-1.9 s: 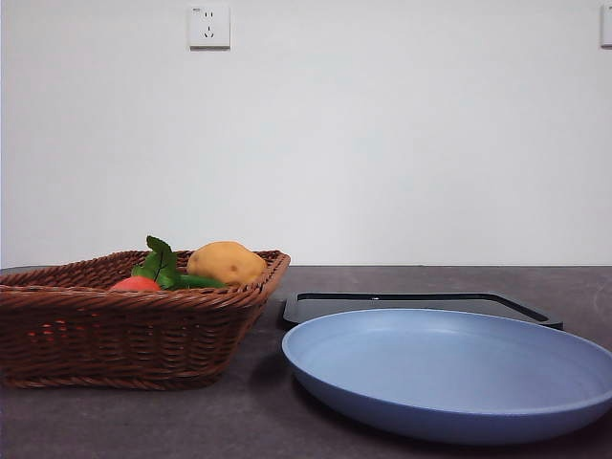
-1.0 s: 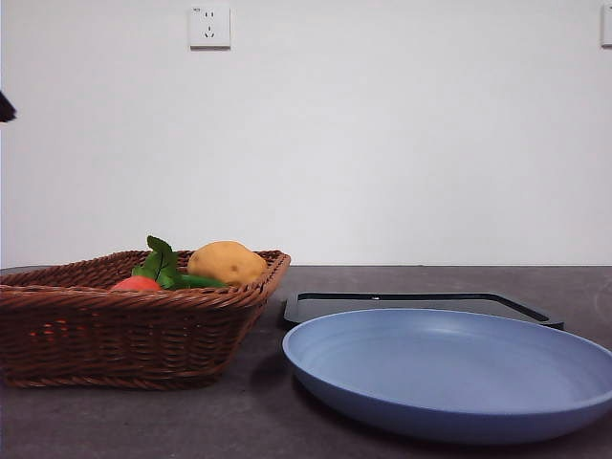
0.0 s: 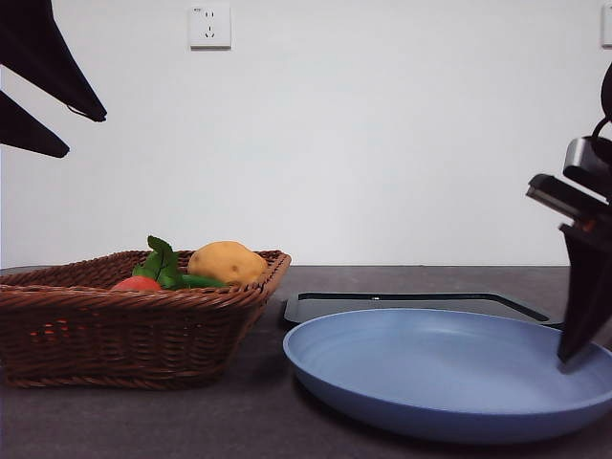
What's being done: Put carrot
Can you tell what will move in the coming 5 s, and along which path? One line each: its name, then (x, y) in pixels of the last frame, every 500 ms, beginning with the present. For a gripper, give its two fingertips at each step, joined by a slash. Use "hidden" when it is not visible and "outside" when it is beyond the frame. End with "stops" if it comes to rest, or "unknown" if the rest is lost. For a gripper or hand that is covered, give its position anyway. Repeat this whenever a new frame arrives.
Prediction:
toy carrot with green leaves: (113, 299) (113, 299) (113, 299) (124, 298) (165, 223) (321, 110) (415, 225) (435, 273) (417, 255) (399, 280) (400, 286)
blue plate: (452, 374) (467, 324) (480, 304) (484, 304) (479, 297) (476, 293) (479, 301) (483, 309) (428, 274) (405, 295) (403, 300)
left gripper: (104, 119)/(66, 154) (124, 148)/(74, 168) (144, 251)/(100, 256) (146, 307)/(119, 303) (183, 222)/(159, 219) (343, 98)/(309, 107) (437, 219)/(404, 222) (437, 208)/(397, 217) outside outside outside
right gripper: (563, 361)/(577, 369) (589, 316)/(601, 324) (605, 294)/(610, 302) (608, 291)/(610, 300) (603, 286)/(610, 295) (600, 283)/(610, 292) (600, 285)/(610, 294) (608, 291)/(610, 301) (521, 260)/(532, 264) (476, 281)/(504, 296) (542, 155)/(555, 158)

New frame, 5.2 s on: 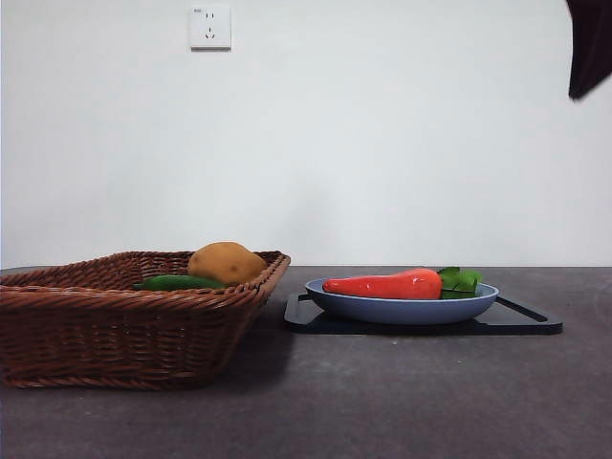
left gripper: outside outside (52, 11)/(47, 18) (64, 38)/(58, 47) outside outside outside outside outside outside outside
right gripper: (573, 99)/(578, 97) (547, 8)/(552, 15) (555, 59)/(560, 69) (557, 71)/(561, 81) (557, 71)/(561, 81) (557, 71)/(561, 81) (557, 71)/(561, 81) (557, 71)/(561, 81) (557, 71)/(561, 81) (562, 69)/(566, 80) outside

